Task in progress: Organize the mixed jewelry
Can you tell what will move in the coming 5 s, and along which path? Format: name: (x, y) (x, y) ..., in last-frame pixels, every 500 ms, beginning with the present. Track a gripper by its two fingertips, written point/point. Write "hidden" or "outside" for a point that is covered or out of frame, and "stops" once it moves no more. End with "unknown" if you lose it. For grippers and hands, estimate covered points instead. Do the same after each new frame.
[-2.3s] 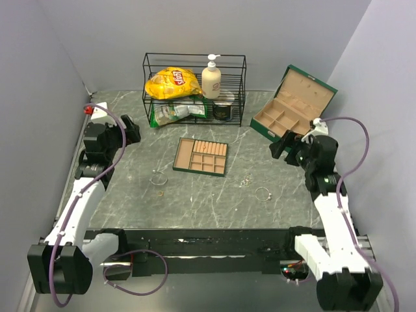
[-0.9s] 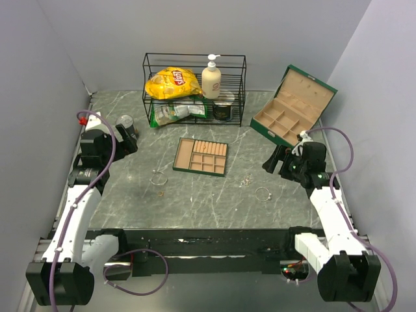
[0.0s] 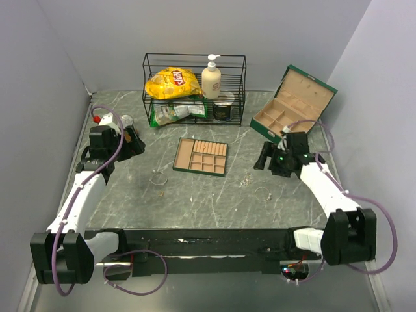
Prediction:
thin silver bangle: (263, 194) (263, 194) (263, 194) (263, 194) (263, 194) (263, 194) (263, 194) (264, 192) (265, 186) (279, 152) (289, 136)
robot's left gripper: (124, 151)/(144, 144) (122, 151)/(142, 145) (120, 152)/(140, 146) (116, 150)/(137, 143) (115, 151)/(136, 144) (116, 153)/(137, 146) (117, 153)/(137, 146) stops
robot's right gripper: (254, 167)/(271, 172) (245, 167)/(261, 170) (248, 169)/(265, 172) (253, 174)/(272, 177) (262, 179)/(277, 183) (262, 177)/(275, 182) (264, 191)/(273, 195) (269, 193)/(271, 194) (268, 188)/(269, 188) (282, 154)/(283, 155) (297, 133)/(297, 133)

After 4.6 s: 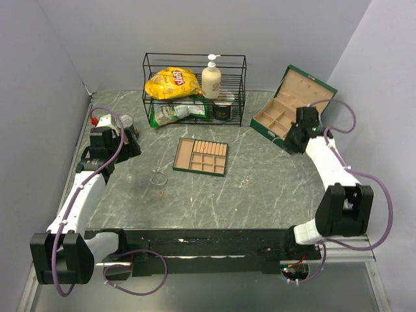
thin silver bangle: (281, 148) (290, 134) (291, 134) (292, 135) (292, 136) (293, 137) (293, 138) (292, 138) (292, 139) (291, 142) (290, 146)
green lidded jewelry box: (293, 109) (293, 109) (293, 109) (293, 109) (293, 109) (293, 109) (293, 109) (293, 109) (292, 109) (289, 113) (286, 116)
robot's right gripper: (286, 148)/(287, 149) (297, 133)/(298, 134) (298, 136)/(299, 136) (299, 137)/(300, 137) (297, 136)/(300, 137) (294, 135)/(300, 137) (285, 134)/(293, 137) (268, 116)/(276, 118) (260, 123)/(268, 125) (257, 135)/(264, 137) (250, 132)/(259, 134)

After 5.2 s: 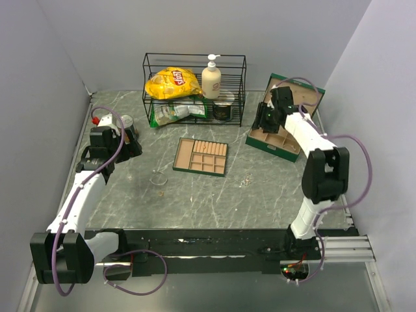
thin silver bangle: (159, 177) (159, 177) (159, 177) (159, 177) (159, 177) (159, 178) (160, 177) (161, 173) (166, 166) (175, 160) (186, 159)
robot's left gripper: (120, 153)/(140, 147) (129, 167)/(148, 158) (142, 176)/(155, 170) (148, 180)/(158, 175) (146, 176)/(156, 172) (150, 177)/(157, 174) (152, 176)/(155, 175) (154, 176)/(154, 176) (155, 163)/(155, 163) (167, 158)/(167, 158) (179, 158)/(179, 158)
robot's right gripper: (252, 128)/(262, 131) (245, 147)/(255, 150) (244, 149)/(254, 152) (243, 151)/(253, 154) (242, 153)/(251, 155) (241, 153)/(251, 156) (241, 153)/(251, 156) (241, 155)/(250, 157) (233, 158)/(242, 161) (212, 160)/(220, 163) (200, 160)/(209, 162)

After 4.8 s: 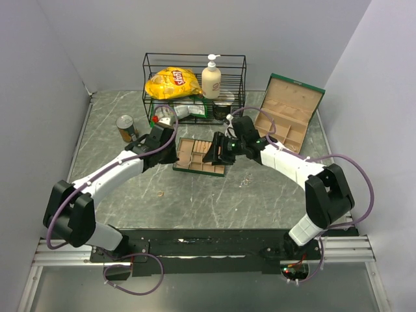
thin silver bangle: (184, 159) (192, 159) (197, 159) (199, 159) (201, 158) (202, 159) (217, 149) (256, 135) (278, 125) (286, 126) (283, 127)
robot's left gripper: (176, 158)/(176, 158) (185, 157)/(185, 157) (189, 156)/(189, 156) (192, 154)/(192, 154) (191, 155)/(194, 155) (185, 153)/(198, 153) (174, 148)/(193, 148) (151, 142)/(173, 141) (136, 149)/(158, 148) (139, 153)/(160, 152) (139, 153)/(160, 153)
robot's right gripper: (203, 160)/(211, 163) (198, 158)/(206, 161) (198, 159)/(205, 162) (200, 159)/(203, 160) (203, 159)/(203, 159) (205, 160)/(206, 160) (219, 147)/(220, 147) (261, 132)/(261, 132) (283, 118)/(283, 118) (288, 119)/(288, 119) (284, 121)/(284, 121)

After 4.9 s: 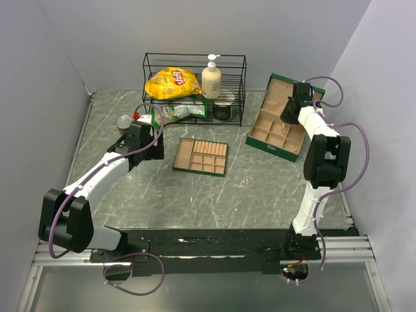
robot's right gripper: (284, 120)/(284, 120) (283, 120)/(283, 120) (280, 122)/(281, 122) (278, 123)/(279, 123) (273, 123)/(279, 124) (273, 121)/(277, 122) (272, 122)/(276, 123) (273, 121)/(278, 123) (278, 123)/(280, 124) (276, 123)/(276, 123) (274, 125)/(277, 126)

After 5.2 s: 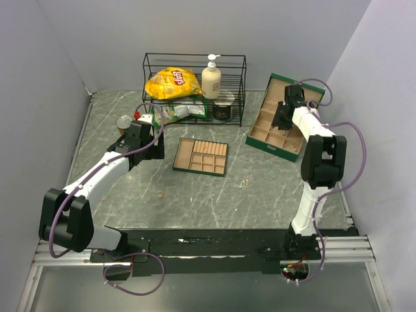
robot's left gripper: (139, 152)/(161, 153) (137, 151)/(159, 150) (124, 150)/(146, 146) (104, 150)/(125, 140) (101, 149)/(122, 138) (102, 148)/(122, 137) (103, 149)/(123, 137) stops
robot's right gripper: (273, 126)/(278, 128) (252, 141)/(258, 142) (200, 173)/(206, 172) (168, 186)/(174, 185) (161, 192)/(166, 191) (160, 194)/(165, 193) (158, 193)/(163, 192) (159, 192)/(164, 192) stops

